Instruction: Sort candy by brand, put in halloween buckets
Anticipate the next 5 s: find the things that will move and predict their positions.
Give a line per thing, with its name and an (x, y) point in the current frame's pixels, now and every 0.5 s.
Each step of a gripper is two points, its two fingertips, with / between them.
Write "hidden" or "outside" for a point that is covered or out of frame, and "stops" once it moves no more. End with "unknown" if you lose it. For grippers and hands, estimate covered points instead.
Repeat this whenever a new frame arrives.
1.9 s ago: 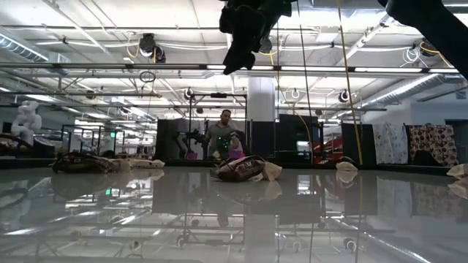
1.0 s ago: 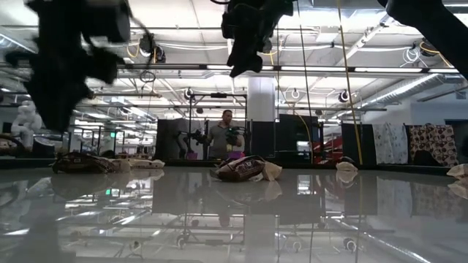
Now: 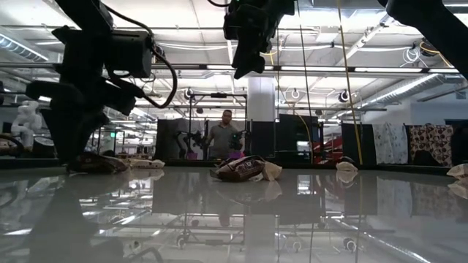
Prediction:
brown Hershey's candy bar: (96, 164) (95, 124) (95, 85) hidden hidden hidden hidden hidden hidden hidden hidden
robot's left gripper: (74, 162)/(65, 162) (76, 167)/(75, 167) (64, 93)/(64, 93) outside outside outside (138, 79)/(136, 78) (140, 117)/(141, 116) (152, 99)/(152, 96) (162, 99)/(161, 97) (157, 110)/(156, 107)
robot's right gripper: (234, 67)/(235, 78) (234, 67)/(235, 77) (235, 69)/(236, 79) (248, 84)/(248, 94) (246, 81)/(243, 92) (253, 80)/(252, 92) (254, 73)/(259, 88) (234, 87)/(237, 92) (261, 92)/(250, 103) (275, 136)/(258, 141) (269, 143)/(255, 148)

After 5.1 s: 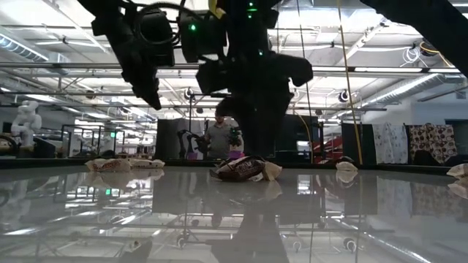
brown Hershey's candy bar: (239, 169) (236, 169) (225, 165) (213, 163) (212, 169) (211, 169) (212, 169) (218, 164) (227, 162) (229, 168) (230, 168)
robot's left gripper: (159, 109)/(158, 106) (162, 107)/(161, 104) (167, 105)/(166, 102) (167, 105)/(166, 102) (167, 105)/(166, 102) (167, 106)/(167, 103) (168, 105)/(167, 103) (169, 105)/(169, 103) (184, 77)/(182, 72) (210, 101)/(205, 97) (217, 156)/(204, 158)
robot's right gripper: (272, 149)/(258, 153) (274, 168)/(263, 168) (265, 162)/(264, 162) (242, 132)/(242, 132) (229, 130)/(221, 132) (243, 163)/(226, 164) (241, 176)/(233, 174) (238, 166)/(238, 166) (238, 96)/(238, 96) (265, 75)/(265, 75) (280, 69)/(280, 69)

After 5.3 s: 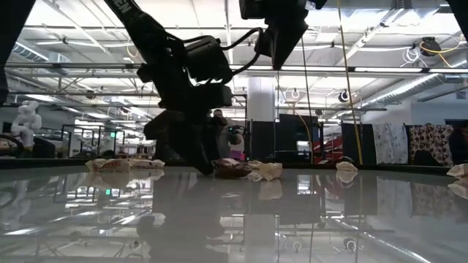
brown Hershey's candy bar: (231, 168) (228, 168) (216, 139) hidden hidden hidden hidden hidden hidden hidden hidden
robot's left gripper: (220, 170)/(207, 174) (216, 173)/(208, 176) (210, 160)/(210, 160) (145, 82)/(145, 82) outside outside outside (128, 98)/(127, 96) (127, 144)/(130, 145) (123, 152)/(128, 155) (137, 149)/(147, 155)
robot's right gripper: (278, 69)/(278, 69) (276, 72)/(276, 72) (274, 77)/(274, 77) (262, 89)/(262, 89) (254, 108)/(254, 108) (252, 107)/(252, 107) (250, 106)/(250, 106) (256, 107)/(256, 107) (259, 102)/(259, 102) (256, 102)/(256, 102) (255, 104)/(255, 104)

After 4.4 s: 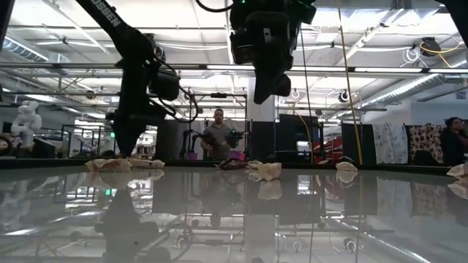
brown Hershey's candy bar: (132, 161) (132, 161) (132, 161) (132, 161) (132, 161) (132, 161) (133, 149) (123, 82) (67, 4) hidden hidden
robot's left gripper: (123, 153)/(127, 155) (131, 150)/(140, 155) (147, 149)/(161, 151) (120, 154)/(133, 160) (120, 162)/(134, 166) (122, 164)/(131, 165) (118, 163)/(119, 163) (106, 87)/(106, 87) outside outside outside
robot's right gripper: (258, 103)/(258, 103) (255, 104)/(255, 104) (255, 106)/(255, 106) (255, 106)/(255, 106) (251, 105)/(251, 105) (250, 105)/(250, 105) (250, 105)/(250, 105) (234, 105)/(234, 105) (233, 107)/(233, 107) (235, 109)/(235, 109) (240, 111)/(240, 111)

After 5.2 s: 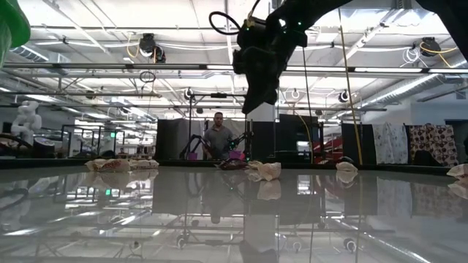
brown Hershey's candy bar: (233, 164) (233, 164) (233, 164) (233, 164) (233, 164) (233, 164) (233, 164) (233, 164) (232, 164) (212, 131) (165, 51)
robot's left gripper: outside outside outside (163, 69)/(158, 61) (224, 117)/(227, 118) (231, 125)/(242, 127) (222, 157)/(237, 157) (216, 171)/(232, 171) (213, 173)/(220, 174) (210, 157)/(210, 157) (141, 42)/(140, 41)
robot's right gripper: (244, 113)/(244, 113) (244, 113)/(244, 113) (243, 113)/(243, 113) (270, 121)/(270, 121) (312, 116)/(312, 116) (329, 115)/(329, 115) (329, 115)/(329, 115) (329, 114)/(329, 114) (329, 114)/(329, 114) (329, 114)/(329, 114) (310, 102)/(310, 102)

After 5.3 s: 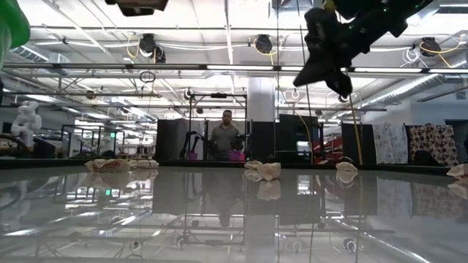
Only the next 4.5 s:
cream wrapped candy: (265, 171) (265, 171) (265, 171) (266, 171) (266, 171) (264, 172) (294, 103) (367, 9) hidden hidden
robot's left gripper: (105, 4)/(103, 2) outside outside outside (38, 4)/outside (72, 9)/outside (101, 10)/outside outside (200, 40)/(202, 22) (212, 10)/outside
robot's right gripper: (294, 85)/(294, 85) (291, 55)/(291, 55) (291, 41)/(291, 41) (281, 105)/(287, 114) (271, 150)/(282, 160) (272, 177)/(282, 184) (260, 117)/(260, 117) (351, 5)/(351, 5) outside outside

